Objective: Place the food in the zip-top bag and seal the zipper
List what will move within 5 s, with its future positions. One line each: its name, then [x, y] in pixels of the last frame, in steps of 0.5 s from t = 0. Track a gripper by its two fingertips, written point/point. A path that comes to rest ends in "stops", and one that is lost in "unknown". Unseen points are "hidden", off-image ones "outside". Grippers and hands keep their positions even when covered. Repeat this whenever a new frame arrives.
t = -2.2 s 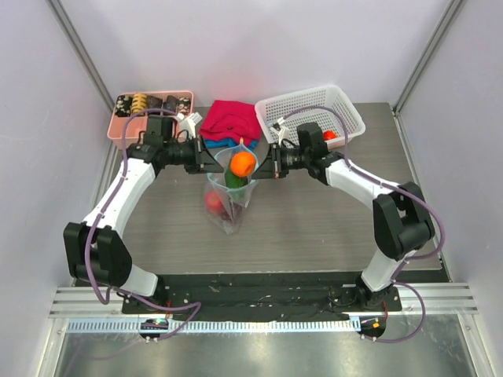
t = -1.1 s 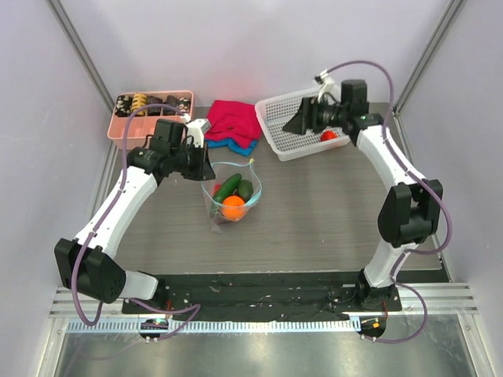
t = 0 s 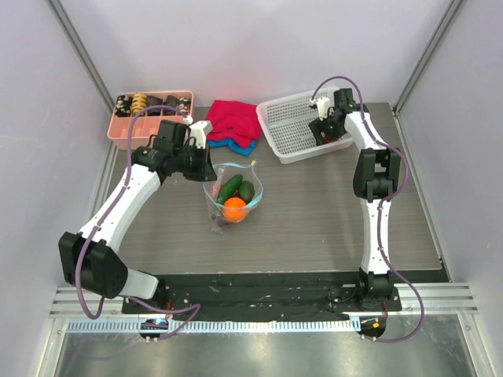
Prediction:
clear zip-top bag: [232, 196] [232, 196] [232, 196] [232, 195] [233, 194] [233, 194] [233, 194] [227, 196] [227, 202] [233, 210] [237, 212]
orange fruit: [234, 209] [234, 209] [234, 209] [234, 209] [234, 209] [234, 209] [234, 209] [228, 211] [225, 216] [230, 225] [232, 228]
red bell pepper: [329, 138] [332, 130] [293, 128] [249, 159] [241, 183] [244, 189] [245, 189] [239, 191] [235, 196] [241, 205] [245, 209]
green cucumber: [229, 190] [229, 190] [229, 190] [229, 190] [228, 189] [228, 189] [228, 189] [226, 191] [223, 198] [225, 208] [226, 210]
dark green avocado: [246, 191] [246, 191] [246, 191] [246, 191] [246, 191] [247, 193] [247, 193] [244, 196] [249, 204] [257, 213] [260, 216]
robot's left gripper: [216, 177]/[216, 177] [216, 178]/[216, 178] [217, 177]/[217, 177] [218, 175]/[218, 175] [220, 175]/[220, 175] [220, 174]/[221, 174] [220, 175]/[221, 174] [217, 175]/[223, 174] [231, 175]/[240, 179] [244, 195]/[244, 196] [241, 196]/[241, 196]
robot's right gripper: [318, 147]/[331, 137] [318, 134]/[330, 125] [298, 98]/[311, 93] [233, 176]/[238, 162] [227, 193]/[230, 178] [238, 175]/[249, 158] [256, 187]/[265, 183] [255, 186]/[255, 186] [245, 192]/[245, 192] [237, 198]/[247, 194] [282, 204]/[292, 179]

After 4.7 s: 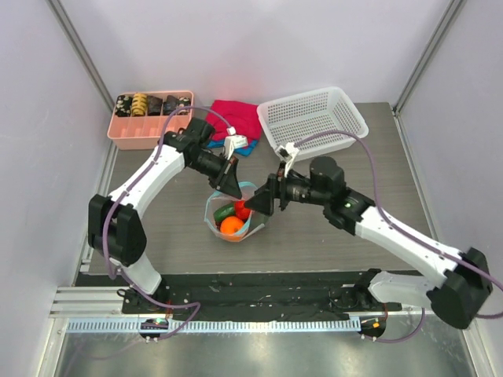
clear zip-top bag: [236, 213] [238, 212] [238, 212] [238, 211] [237, 214] [234, 216] [234, 217] [234, 215] [241, 212] [246, 211] [246, 210]
orange fruit: [232, 228] [232, 228] [232, 228] [232, 228] [231, 228] [229, 228] [229, 227] [229, 223] [231, 217] [234, 215] [235, 215]
red bell pepper: [244, 209] [245, 209] [245, 209] [245, 208] [244, 209] [242, 209] [241, 208] [244, 207] [249, 200] [253, 199] [254, 199]
green cucumber: [226, 210] [226, 210] [226, 210] [227, 210] [226, 210] [224, 211] [223, 211] [225, 209] [234, 208] stops
robot's left gripper: [242, 197]/[242, 197] [241, 196]/[242, 196] [242, 196]/[242, 196] [242, 194]/[242, 195] [247, 177]/[251, 189] [266, 189]/[267, 200] [268, 196]/[269, 203] [260, 198]/[260, 199] [235, 198]/[235, 199] [216, 199]/[216, 200] [206, 201]/[206, 201]
robot's right gripper: [245, 203]/[255, 192] [285, 207]/[292, 182] [276, 211]/[275, 191] [267, 198]/[267, 198] [267, 198]/[267, 198] [266, 202]/[266, 202] [265, 200]/[265, 200] [268, 197]/[268, 197] [279, 192]/[279, 192] [286, 191]/[286, 191] [287, 191]/[287, 191]

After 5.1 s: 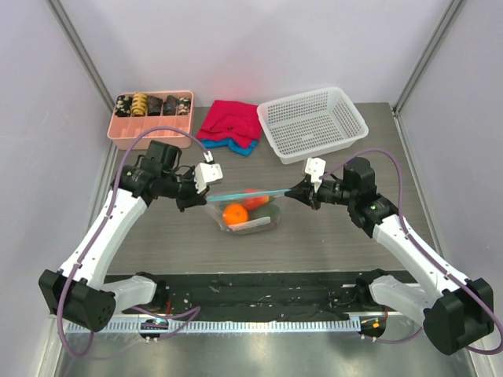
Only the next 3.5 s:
clear zip-top bag: [246, 210] [249, 211] [250, 212] [247, 212] [239, 218] [244, 219] [259, 219] [267, 220]
orange fruit: [235, 215] [241, 219] [244, 221] [244, 221] [241, 231] [251, 234] [253, 236] [255, 237]
red bell pepper: [254, 199] [256, 199] [255, 200] [255, 201] [246, 208] [247, 214] [253, 216] [256, 218]
green cucumber: [238, 208] [243, 210] [245, 210] [243, 212] [235, 221] [238, 228] [262, 228] [274, 229]
dark green avocado: [267, 213] [269, 209] [269, 207] [267, 207] [252, 218] [247, 225] [264, 229] [273, 232]
red apple: hidden hidden hidden hidden hidden [236, 222] [275, 213] [294, 210]
purple grapes: hidden hidden hidden hidden hidden [244, 234] [265, 218] [277, 211]
robot's left gripper: [205, 201]/[205, 201] [198, 199]/[202, 208] [226, 185]/[235, 203] [248, 199]/[253, 206] [236, 211]/[237, 211] [291, 206]/[291, 206] [259, 213]/[259, 213] [212, 216]/[232, 207]
robot's right gripper: [287, 191]/[287, 191] [287, 191]/[288, 190] [286, 187]/[286, 187] [281, 185]/[281, 185] [275, 185]/[287, 160] [310, 140]/[337, 131] [316, 143]/[343, 137] [319, 161]/[345, 154]

